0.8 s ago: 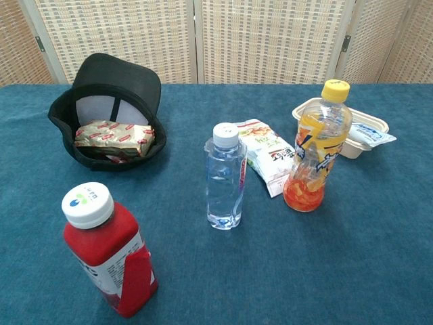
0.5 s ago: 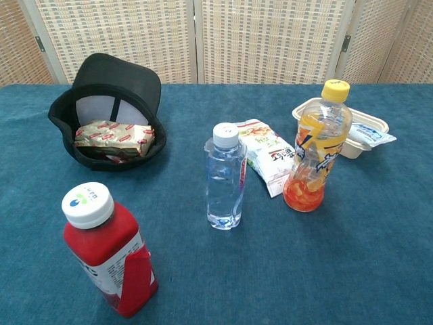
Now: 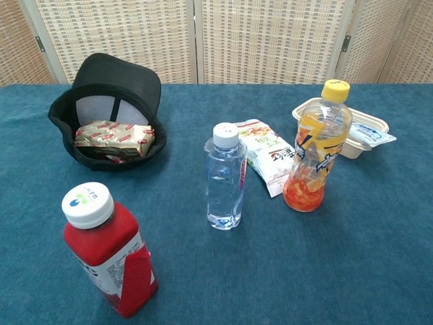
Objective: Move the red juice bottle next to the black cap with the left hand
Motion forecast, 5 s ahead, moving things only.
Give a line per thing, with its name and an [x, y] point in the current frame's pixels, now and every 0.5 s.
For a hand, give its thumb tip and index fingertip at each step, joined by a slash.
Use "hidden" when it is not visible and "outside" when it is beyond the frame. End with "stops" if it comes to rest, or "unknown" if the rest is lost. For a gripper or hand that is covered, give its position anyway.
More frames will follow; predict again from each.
red juice bottle with white cap: [110, 250] [110, 250] [110, 250] [110, 250] [110, 250] [111, 250] [110, 247] [108, 230] [120, 181] [135, 174] [133, 171]
left robot hand: outside [0, 193]/[45, 102] [9, 236]/[84, 146] [24, 272]/[122, 179] [53, 287]/[150, 191] [82, 288]/[164, 198] [98, 284]/[163, 206] [105, 260]/[150, 211] [122, 208]/[155, 166] [139, 197]/[164, 158] [130, 191]/[159, 133]

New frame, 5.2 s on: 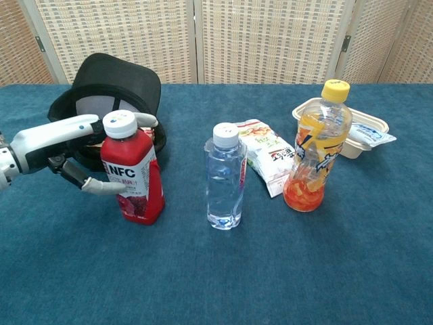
orange drink bottle with yellow cap: [318, 148] [318, 148] [318, 148] [318, 148] [318, 148] [318, 148] [316, 150] [313, 156] [314, 159] [311, 162] [311, 162]
left robot hand: [127, 188]/[157, 123] [80, 179]/[118, 108] outside outside outside outside outside outside outside outside outside
right robot hand: outside outside outside [432, 154]/[417, 76] [359, 154]/[323, 76] [336, 155]/[305, 93] [318, 153]/[296, 116] [315, 160]/[291, 124] [320, 163]/[292, 120] [346, 152]/[310, 81] [416, 123]/[383, 43]

